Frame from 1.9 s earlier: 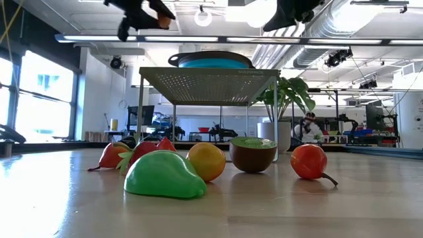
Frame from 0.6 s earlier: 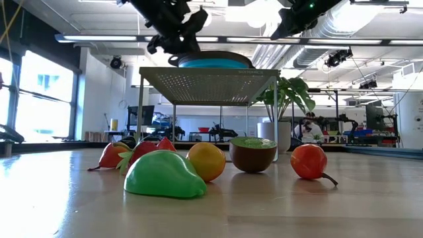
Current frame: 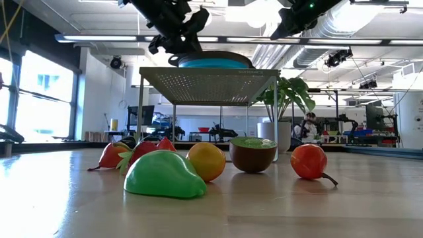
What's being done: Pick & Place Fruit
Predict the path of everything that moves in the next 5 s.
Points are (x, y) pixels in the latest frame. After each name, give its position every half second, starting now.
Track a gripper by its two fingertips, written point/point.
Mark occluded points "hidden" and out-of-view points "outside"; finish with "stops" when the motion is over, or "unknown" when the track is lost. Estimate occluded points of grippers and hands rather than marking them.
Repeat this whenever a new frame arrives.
robot's left gripper: (197, 52)/(204, 49) (195, 53)/(204, 49) (198, 48)/(210, 42) (202, 48)/(213, 39) (196, 34)/(206, 25) (175, 27)/(183, 19) (145, 18)/(148, 7) (126, 12)/outside (127, 14)/outside (126, 15)/outside (125, 18)/outside
robot's right gripper: (271, 38)/(273, 38) (271, 38)/(273, 38) (271, 38)/(273, 38) (268, 35)/(269, 35) (260, 25)/(262, 26) (259, 21)/(260, 23) (256, 1)/(257, 4) outside outside outside outside

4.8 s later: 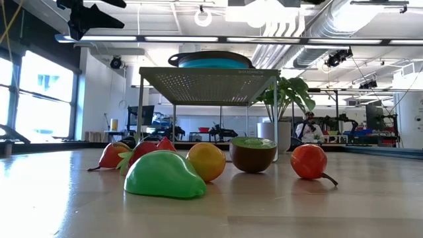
red toy fruit with dark stem: (310, 162) (310, 162) (310, 162) (310, 162) (310, 162) (310, 162) (323, 163) (330, 163) stops
robot's left gripper: (125, 16)/outside (120, 27)/(122, 10) (118, 28)/(120, 11) (117, 30)/(118, 13) (117, 30)/(118, 13) (117, 30)/(118, 13) (117, 30)/(118, 13) (115, 33)/(116, 16) stops
robot's right gripper: outside (309, 26)/(304, 36) (324, 47)/(302, 74) (321, 106)/(302, 121) (316, 126)/(296, 139) (312, 131)/(291, 144) (320, 174)/(293, 178) (315, 150)/(288, 155) (329, 69)/(288, 90) (361, 128)/(309, 136) (354, 150)/(305, 150)

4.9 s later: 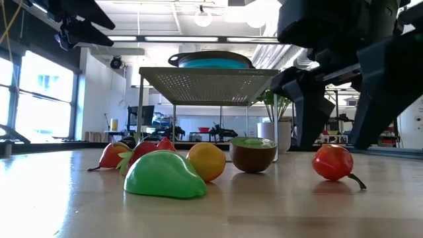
red toy fruit with dark stem: (334, 163) (330, 163) (328, 159) (317, 121) (273, 25) (255, 0) (241, 4) (238, 26) (237, 42) hidden hidden
robot's left gripper: (114, 34)/(115, 18) (114, 35)/(115, 18) (113, 35)/(115, 19) (113, 35)/(115, 19) (114, 35)/(115, 19) (114, 35)/(116, 19) (116, 36)/(120, 23) stops
robot's right gripper: (355, 149)/(306, 150) (352, 176)/(308, 172) (345, 175)/(316, 172) (334, 133)/(313, 138) (266, 17)/(262, 29) outside outside/(238, 3) (233, 21)/(237, 25) (234, 43)/(237, 46) (236, 58)/(239, 60) (235, 58)/(241, 61)

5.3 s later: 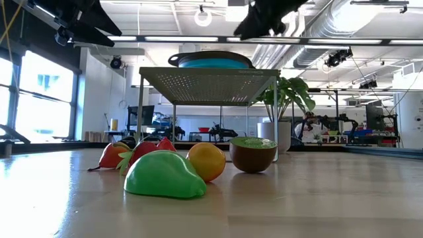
robot's right gripper: (235, 35)/(241, 40) outside outside/(311, 8) (393, 25)/(393, 37) (419, 41)/outside (420, 40)/outside (418, 38)/outside outside outside outside outside

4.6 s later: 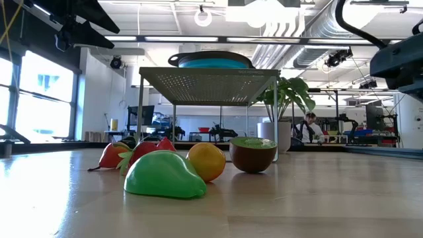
red toy strawberry: hidden hidden hidden hidden hidden (405, 99) (295, 23) (245, 8) (224, 14) (215, 25) (220, 28)
robot's left gripper: (115, 37)/(120, 22) (113, 39)/(118, 25) (113, 39)/(118, 25) (112, 41)/(117, 28) (110, 43)/(115, 30) (110, 43)/(115, 30) (111, 43)/(116, 30) (110, 43)/(115, 31) (111, 42)/(117, 31) stops
robot's right gripper: outside outside outside outside outside (387, 113)/(402, 122) (278, 15)/(286, 32) outside/(230, 12) (223, 3)/(226, 14) (208, 22)/(213, 30) (213, 27)/(219, 33)

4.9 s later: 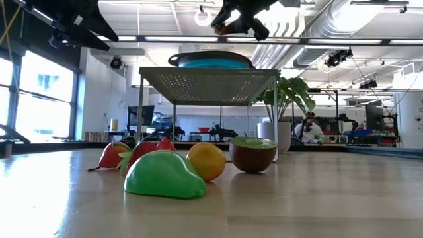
robot's left gripper: (110, 39)/(119, 31) (110, 39)/(119, 31) (110, 40)/(119, 31) (110, 40)/(119, 31) (111, 40)/(119, 31) (111, 40)/(119, 31) (114, 37)/(121, 27) (116, 36)/(122, 23) (124, 34)/(128, 19) (120, 18)/outside (115, 12)/outside
robot's right gripper: (213, 25)/(219, 31) (208, 47)/(214, 52) (206, 49)/(215, 57) (204, 44)/(214, 54) (209, 35)/(218, 45) (219, 21)/(229, 29) (219, 8)/(226, 17) outside/(233, 2) outside/(238, 5) (253, 2)/(256, 8) outside/(267, 1)

